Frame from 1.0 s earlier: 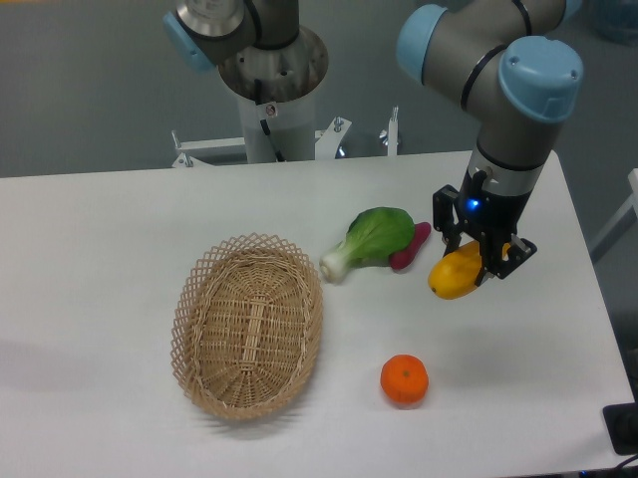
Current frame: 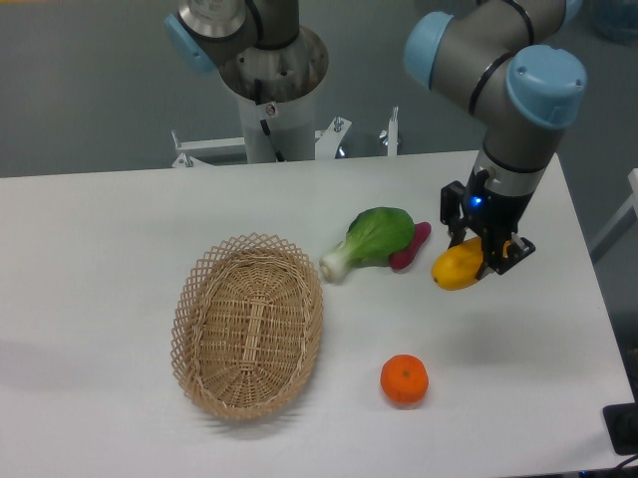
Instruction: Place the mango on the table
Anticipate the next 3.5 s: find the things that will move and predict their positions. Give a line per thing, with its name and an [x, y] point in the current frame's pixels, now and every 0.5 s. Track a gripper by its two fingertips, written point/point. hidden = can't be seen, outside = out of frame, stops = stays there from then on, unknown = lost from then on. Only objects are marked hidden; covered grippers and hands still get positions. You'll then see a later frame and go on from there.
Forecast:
yellow mango: [470, 262] [485, 259] [488, 259] [485, 256] [481, 263] stops
gripper: [477, 273]/[455, 252] [492, 270]/[473, 250] [498, 268]/[483, 249] [489, 264]/[475, 245] [494, 268]/[470, 238] [507, 271]/[475, 234] [524, 284]/[479, 247] [518, 278]/[464, 240]

